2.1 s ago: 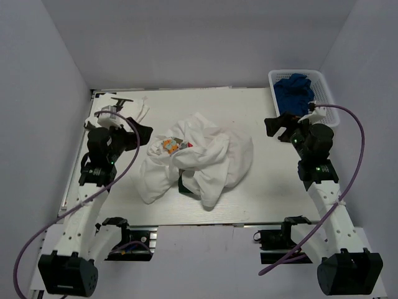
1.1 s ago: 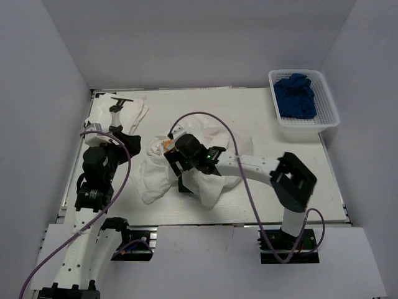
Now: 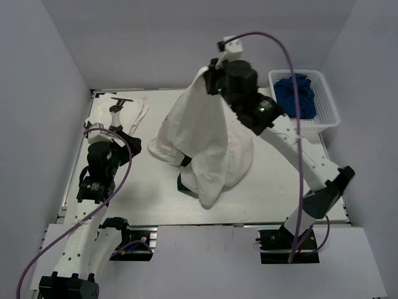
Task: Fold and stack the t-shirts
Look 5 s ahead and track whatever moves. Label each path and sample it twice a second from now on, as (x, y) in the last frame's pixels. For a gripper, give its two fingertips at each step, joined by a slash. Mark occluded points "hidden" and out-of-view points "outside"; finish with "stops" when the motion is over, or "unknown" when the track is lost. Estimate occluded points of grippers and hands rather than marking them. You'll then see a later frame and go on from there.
white t-shirt with colourful print: (196, 132) (263, 88) (310, 75) (318, 88) (303, 100) (294, 107) (294, 106) (300, 99) (317, 77) (302, 87) (297, 98)
robot's left gripper: (123, 150)/(139, 139) (124, 149)/(140, 138) (122, 147)/(138, 135) (129, 143)/(145, 132) (134, 144)/(150, 134) (136, 144)/(152, 134) (137, 148)/(153, 139) (136, 149)/(152, 140) (139, 151)/(154, 142) (142, 150)/(157, 141) (135, 147)/(152, 138)
robot's right gripper: (205, 73)/(206, 73) (308, 5)/(309, 5) outside outside (311, 79)/(312, 79) (299, 90)/(317, 93) (302, 114)/(321, 113) (315, 108)/(316, 108) (351, 45)/(352, 45) (303, 90)/(304, 91) (265, 88)/(286, 90)

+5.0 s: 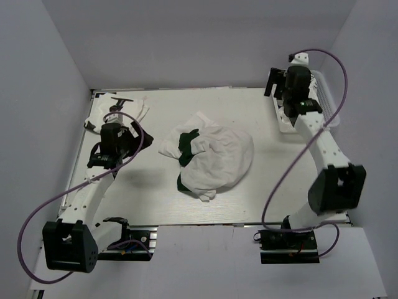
white t-shirt with green sleeves: (215, 159) (215, 159) (212, 156) (249, 88) (295, 61) (335, 66) (317, 97) stops
robot's left gripper: (136, 147)/(152, 138) (134, 152)/(150, 142) (135, 151)/(150, 142) (135, 151)/(151, 142) (134, 153)/(150, 143) (134, 151)/(150, 142) (137, 151)/(153, 142) (147, 147)/(163, 140) (157, 150)/(173, 145) (169, 149)/(169, 149) (164, 141)/(164, 141)
robot's right gripper: (269, 87)/(290, 89) (235, 157)/(251, 157) (236, 141)/(236, 141) (267, 40)/(267, 40) outside (338, 28)/(338, 28) (311, 95)/(311, 95) (290, 81)/(310, 87) (229, 137)/(246, 136) (219, 163)/(234, 162) (231, 152)/(231, 152)

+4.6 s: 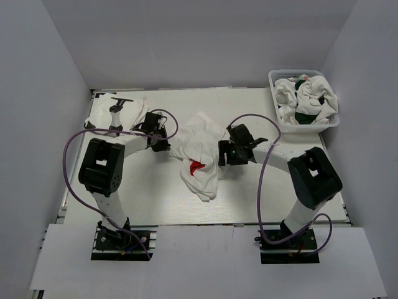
white t-shirt with red logo: (199, 154) (203, 151) (216, 130) (231, 112) (228, 153) (231, 177) (231, 177) (231, 177) (231, 176) (225, 175) (218, 176)
robot's left gripper: (169, 148)/(169, 148) (162, 137)/(162, 137) (138, 109)/(138, 109) (89, 94)/(89, 94) (118, 107)/(118, 107) (135, 155)/(154, 146) (182, 132)/(200, 132) (198, 140)/(209, 142) (186, 146)/(186, 146) (146, 206)/(146, 206) (154, 190)/(175, 182)
robot's right gripper: (219, 164)/(233, 163) (234, 146)/(234, 146) (276, 105)/(276, 105) (352, 73)/(352, 73) (279, 78)/(279, 78) (234, 135)/(252, 132) (240, 173)/(258, 177) (246, 175)/(264, 181) (247, 169)/(264, 176) (248, 161)/(265, 168) (250, 163)/(267, 169)

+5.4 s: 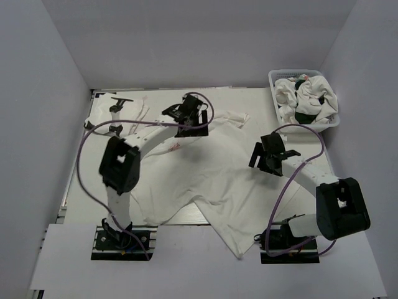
white t-shirt with red logo: (218, 176) (213, 170) (202, 145) (198, 135) (198, 135) (198, 135) (199, 137) (199, 139) (199, 151) (197, 155) (197, 155)
robot's left gripper: (184, 135)/(204, 134) (180, 121)/(197, 119) (153, 110)/(168, 104) (151, 107)/(165, 100) (148, 134)/(164, 127) (154, 152)/(170, 145) (153, 152)/(169, 145) (148, 171)/(165, 163) (152, 201)/(169, 192) (154, 233)/(170, 223) (156, 171)/(175, 164)
robot's right gripper: (253, 165)/(271, 171) (253, 164)/(272, 168) (238, 128)/(255, 129) (234, 119)/(250, 118) (226, 150)/(243, 148) (221, 168)/(238, 166) (232, 208)/(249, 206) (238, 188)/(257, 190) (231, 167)/(249, 170) (236, 165)/(254, 170) (235, 160)/(253, 163)

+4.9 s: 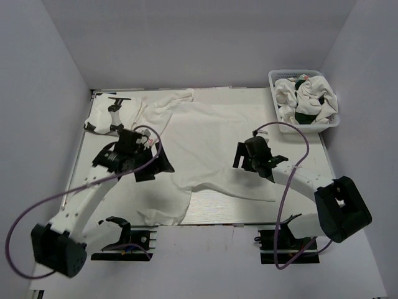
white t-shirt with red logo: (197, 155) (199, 153) (208, 144) (210, 143) stops
robot's left gripper: (155, 177)/(173, 170) (161, 145)/(178, 139) (171, 129)/(187, 125) (155, 119)/(172, 115) (153, 118)/(168, 113) (142, 113)/(157, 108) (147, 111)/(161, 106) (152, 131)/(168, 126) (152, 125)/(167, 120) (146, 128)/(162, 122) (163, 95)/(179, 91)
robot's right gripper: (235, 162)/(253, 165) (236, 148)/(253, 151) (248, 132)/(264, 136) (225, 130)/(242, 128) (196, 157)/(211, 150) (209, 164)/(225, 160) (211, 164)/(227, 160) (193, 165)/(208, 158) (182, 191)/(194, 178) (182, 195)/(195, 180) (224, 135)/(242, 134)

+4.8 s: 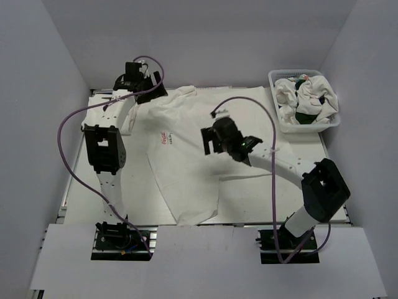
robot's left gripper: (151, 100)/(167, 95) (172, 106)/(186, 103) (173, 93)/(186, 89) (172, 96)/(185, 90) (156, 136)/(173, 131) (157, 202)/(176, 197) (160, 215)/(178, 211) (172, 210)/(172, 210) (165, 210)/(165, 210) (161, 214)/(161, 214) (177, 194)/(177, 194)
robot's right gripper: (205, 146)/(223, 141) (242, 141)/(260, 142) (239, 151)/(256, 152) (238, 148)/(255, 151) (256, 144)/(273, 153) (264, 164)/(280, 174) (271, 169)/(287, 180) (274, 174)/(290, 185) (271, 166)/(284, 177) (277, 175)/(277, 175) (273, 180)/(273, 180)

